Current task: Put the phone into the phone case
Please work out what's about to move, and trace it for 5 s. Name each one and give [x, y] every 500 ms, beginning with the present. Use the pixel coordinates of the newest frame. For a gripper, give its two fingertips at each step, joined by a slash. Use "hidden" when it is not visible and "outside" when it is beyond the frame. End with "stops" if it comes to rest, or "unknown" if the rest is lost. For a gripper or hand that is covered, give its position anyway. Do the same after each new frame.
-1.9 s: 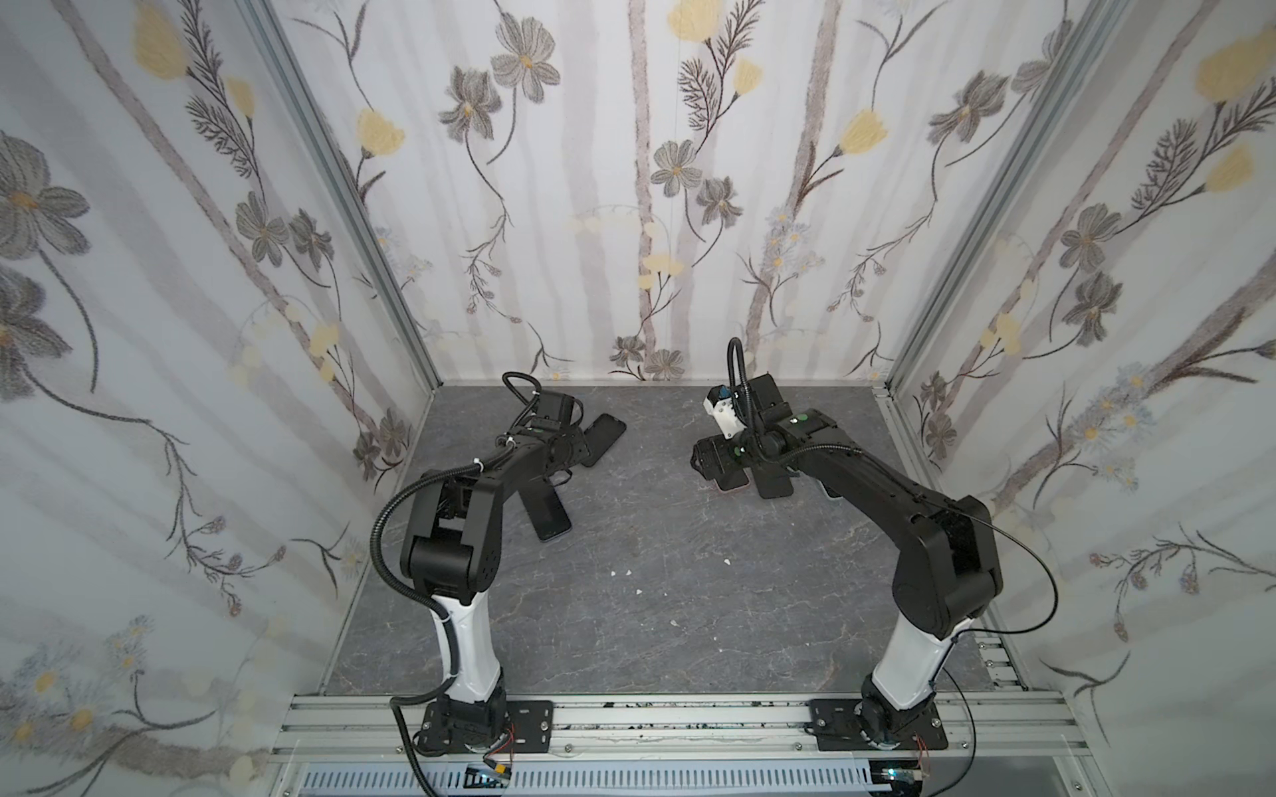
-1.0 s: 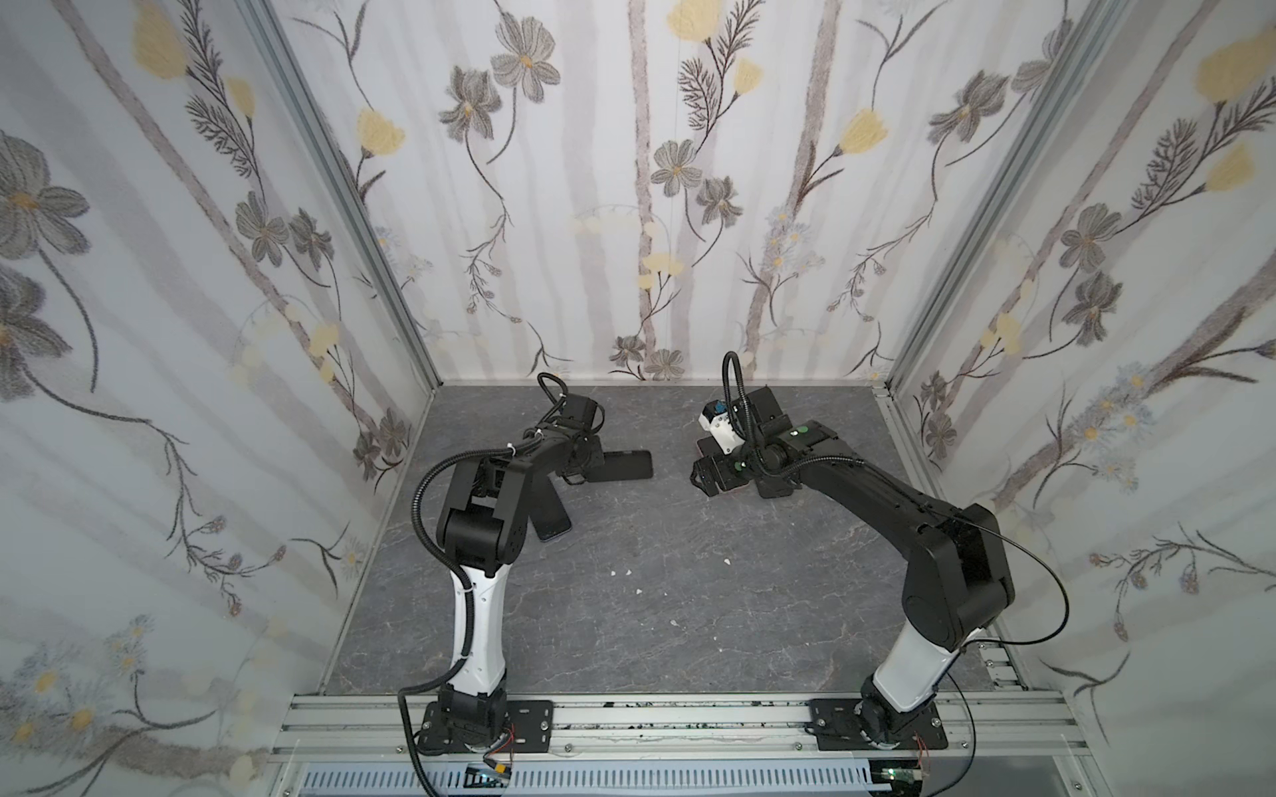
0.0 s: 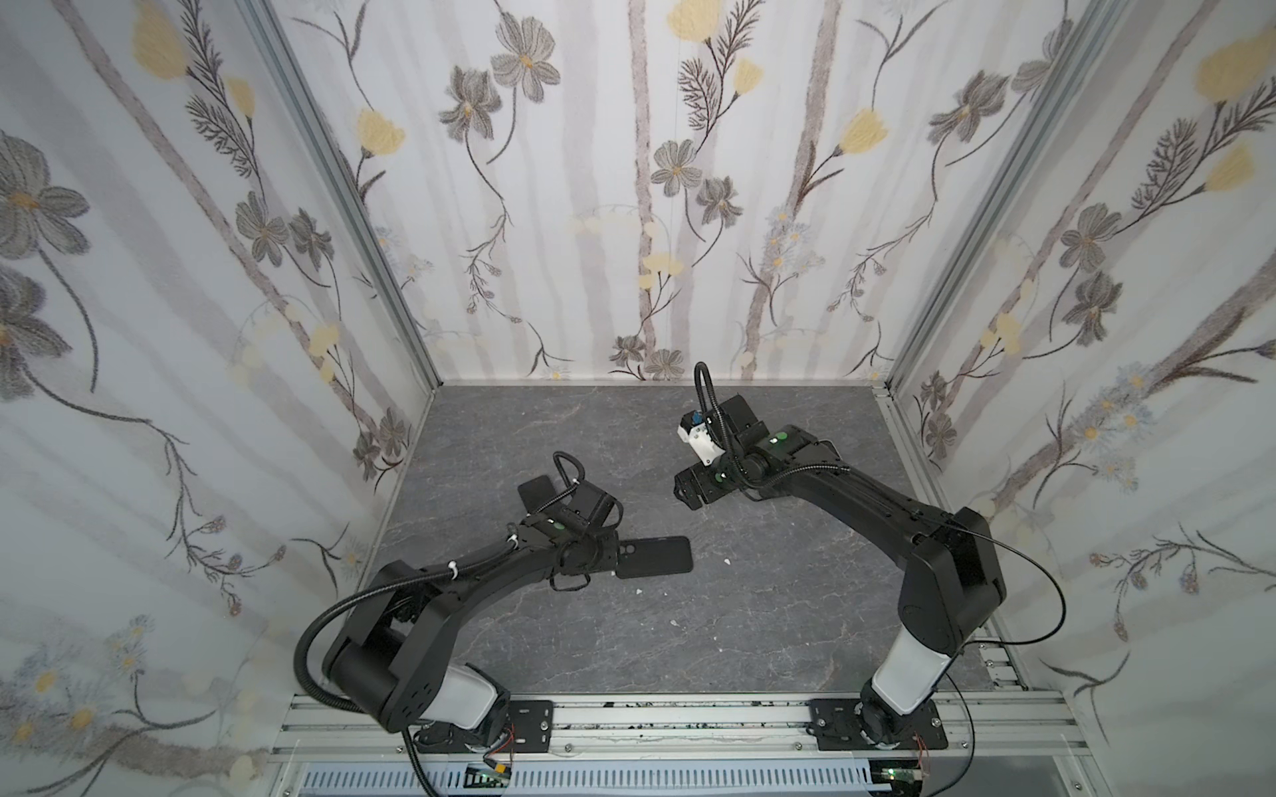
dark smartphone: [544, 508] [544, 508] [544, 508] [544, 509] [549, 517] [553, 527] [557, 535] [565, 544] [572, 548] [591, 523] [605, 510]
robot's left gripper: [592, 559]/[619, 554] [484, 511]/[530, 486] [441, 527]/[491, 499] [444, 525]/[493, 498] [441, 522]/[491, 495] [442, 522]/[492, 495] [445, 522]/[494, 495] [461, 521]/[507, 496] [477, 510]/[519, 484] [508, 492]/[545, 469] [578, 503]/[596, 492]
robot's right gripper: [675, 498]/[706, 473] [601, 464]/[640, 442] [543, 507]/[579, 481] [529, 525]/[564, 498] [547, 535]/[570, 513] [555, 561]/[580, 532] [555, 555]/[575, 534] [563, 568]/[580, 547] [572, 567]/[589, 543] [590, 539]/[608, 515] [606, 534]/[621, 506]

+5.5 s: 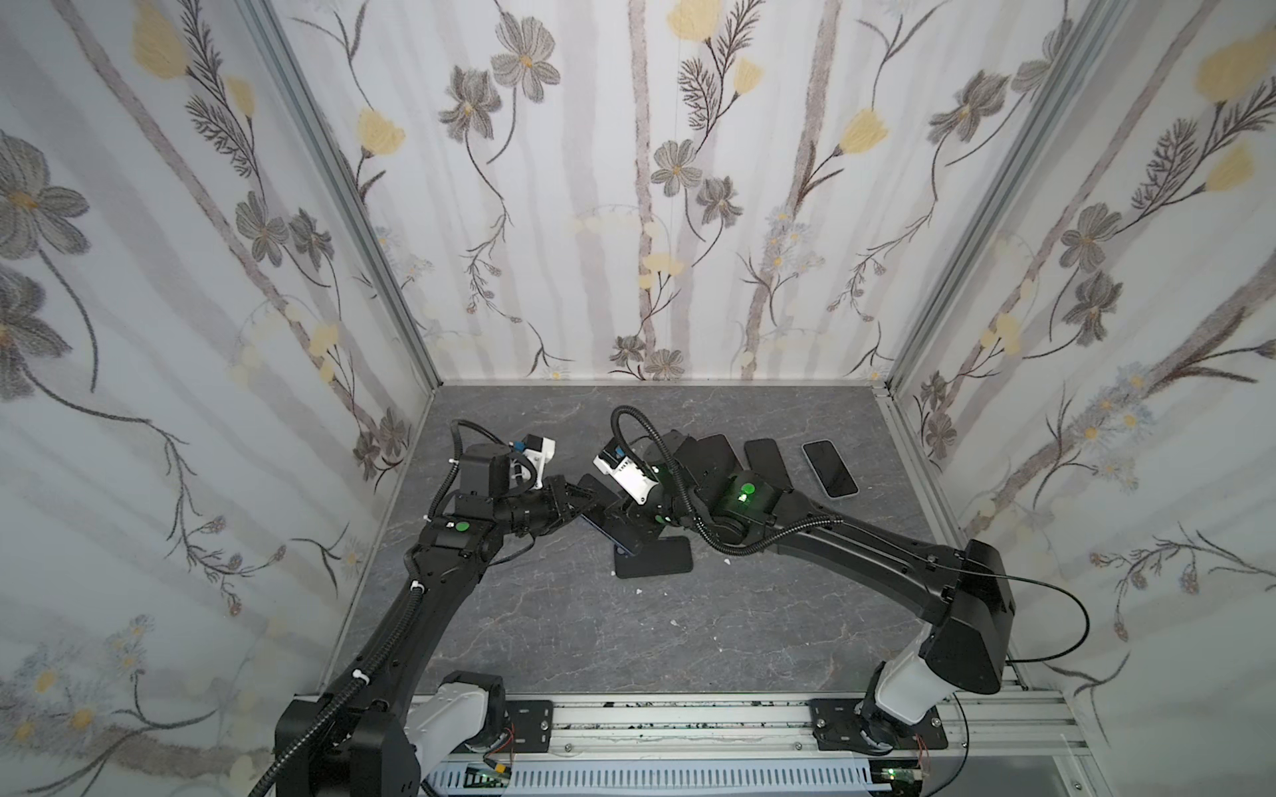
dark smartphone: [614, 514] [606, 424] [657, 421] [673, 426] [676, 429] [691, 430] [706, 443] [687, 480] [671, 512] [666, 523] [658, 542]
robot's left gripper: [596, 495]/[598, 494] [582, 412]/[583, 412] [636, 407]/[636, 408] [642, 403]/[642, 405] [639, 408]/[639, 410] [620, 387]/[628, 401] [548, 464]/[594, 447] [574, 512]/[618, 501] [591, 533]/[630, 521] [602, 540]/[636, 526] [601, 553]/[634, 536]
robot's right gripper: [605, 518]/[616, 498] [663, 448]/[696, 425] [676, 431]/[678, 421] [701, 448]/[701, 446] [699, 454]/[699, 453] [706, 460]/[706, 458] [718, 469]/[719, 468] [693, 501]/[694, 500] [680, 507]/[681, 507] [679, 515]/[680, 515] [666, 536]/[668, 537]

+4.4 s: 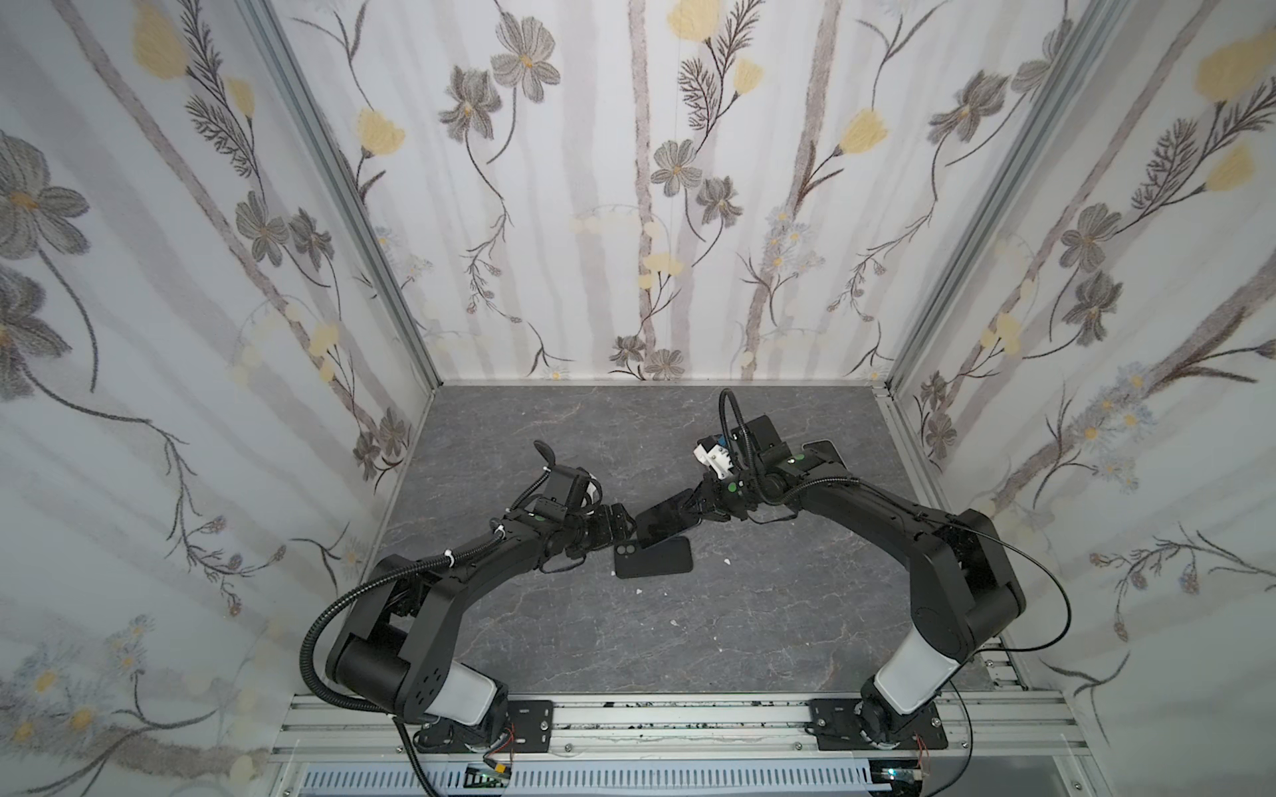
dark smartphone: [668, 518] [660, 540] [654, 546] [654, 550] stops
robot's left gripper: [601, 539]/[636, 525] [600, 552]/[634, 535] [609, 557]/[639, 539] [614, 559]/[643, 540] [613, 563]/[642, 542] [601, 558]/[630, 541] [594, 563]/[617, 554] [610, 561]/[624, 556] stops
robot's right gripper: [679, 513]/[680, 513] [669, 534]/[670, 534] [666, 542]/[667, 542] [665, 550]/[666, 550] [668, 548]/[675, 550] [668, 541]/[684, 541] [683, 548]/[695, 548] [679, 557]/[682, 557] [676, 558]/[682, 558] [682, 561]/[687, 561] [686, 568]/[687, 568]

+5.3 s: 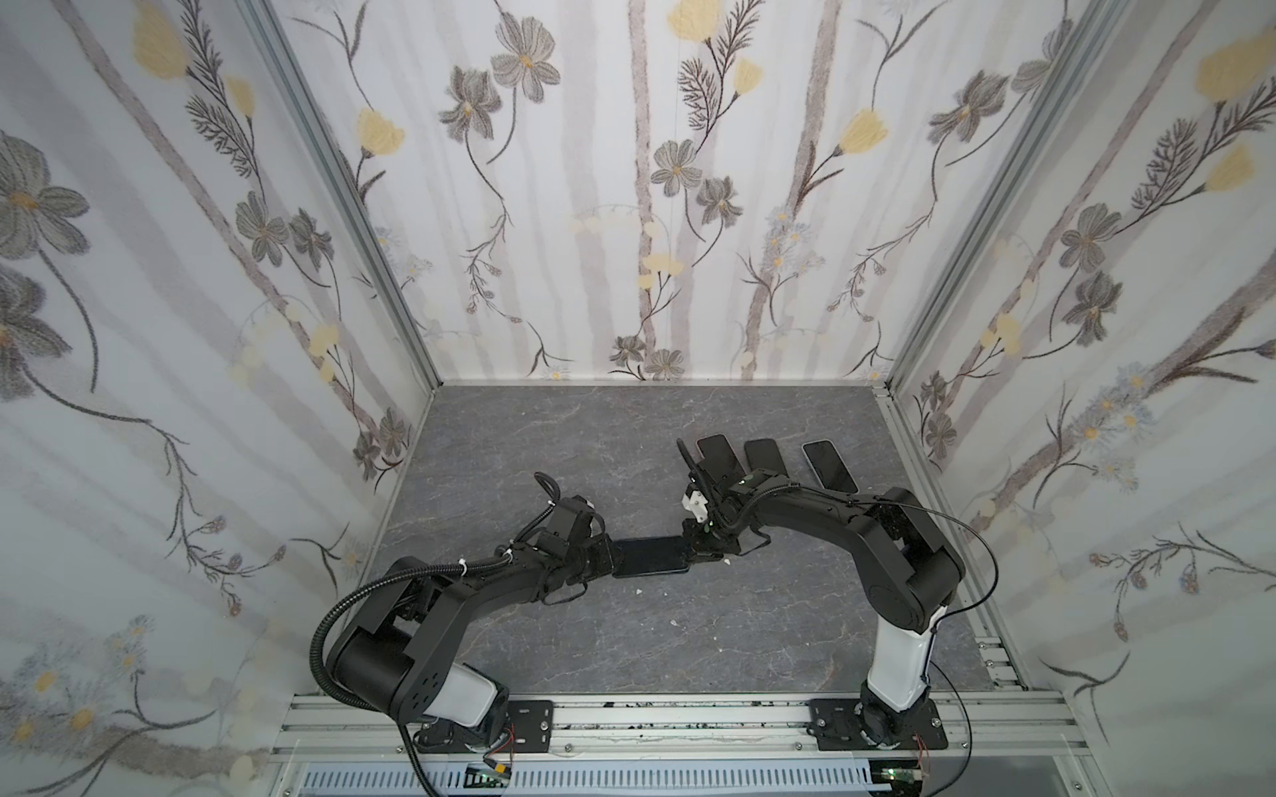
black phone case: [650, 556] [650, 556] [650, 556] [650, 556] [650, 556] [650, 556] [650, 556] [650, 556] [650, 556] [650, 558] [658, 529]
dark smartphone: [650, 556] [650, 556] [650, 556] [650, 556] [650, 556] [650, 556] [650, 556] [650, 556] [650, 556] [650, 558] [658, 529]
robot's left gripper: [607, 563]/[620, 558] [607, 563]/[620, 558] [607, 563]/[620, 558] [607, 563]/[620, 558] [607, 563]/[620, 558] [606, 562]/[619, 557] [596, 551]/[613, 545] [537, 492]/[581, 487] [506, 498]/[564, 504] [506, 500]/[564, 506] [485, 508]/[544, 502]
robot's right gripper: [686, 569]/[687, 569] [686, 570]/[687, 570] [684, 570]/[687, 570] [682, 545]/[692, 542] [682, 543]/[683, 543] [681, 548]/[684, 547] [663, 530]/[671, 526] [637, 516]/[643, 491] [649, 578]/[640, 533] [648, 584]/[641, 543] [650, 548]/[656, 520]

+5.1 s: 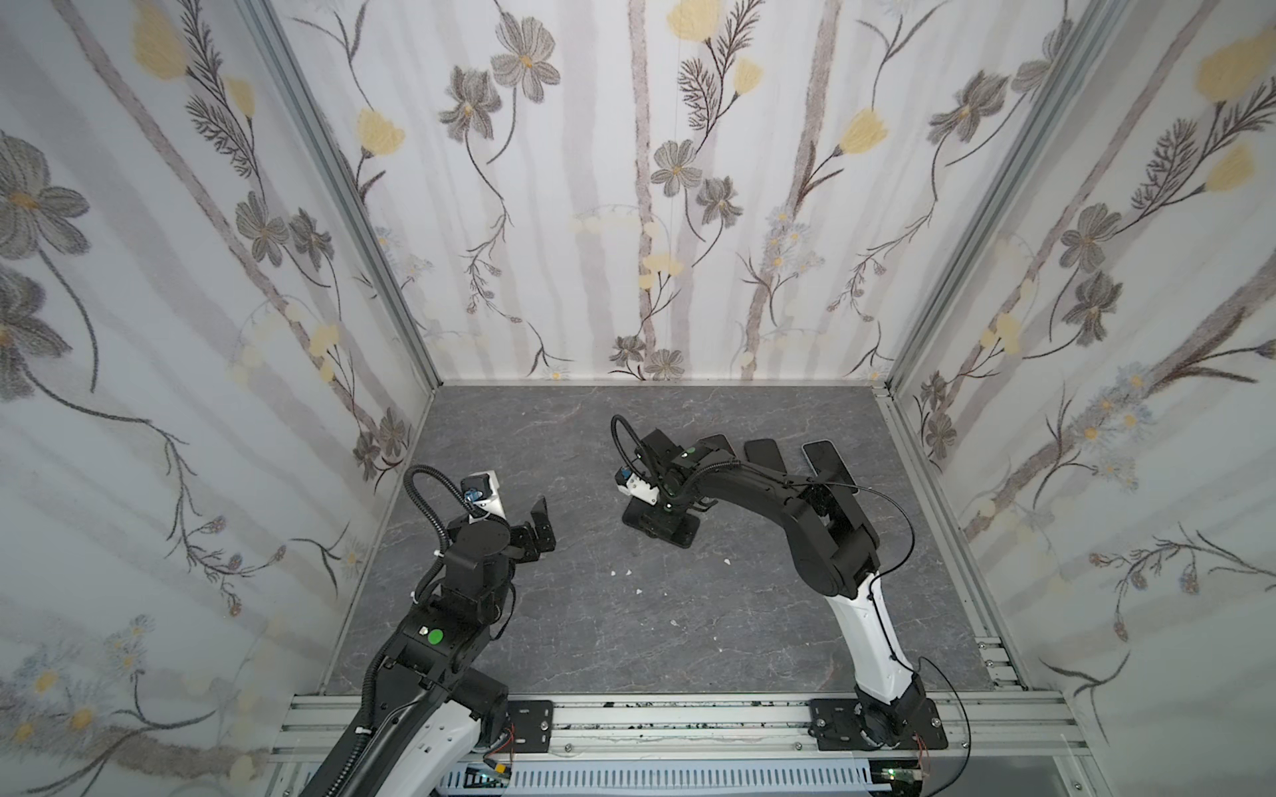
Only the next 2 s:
black phone case: [660, 522] [664, 472] stops
dark smartphone: [660, 522] [664, 472] stops
robot's left gripper: [484, 510]/[542, 501] [479, 505]/[532, 484] [474, 486]/[523, 458] [452, 509]/[501, 487] [459, 492]/[508, 475]
robot's right gripper: [652, 533]/[663, 508] [648, 480]/[673, 464] [655, 449]/[693, 431] [815, 506]/[864, 502] [814, 502]/[859, 494]

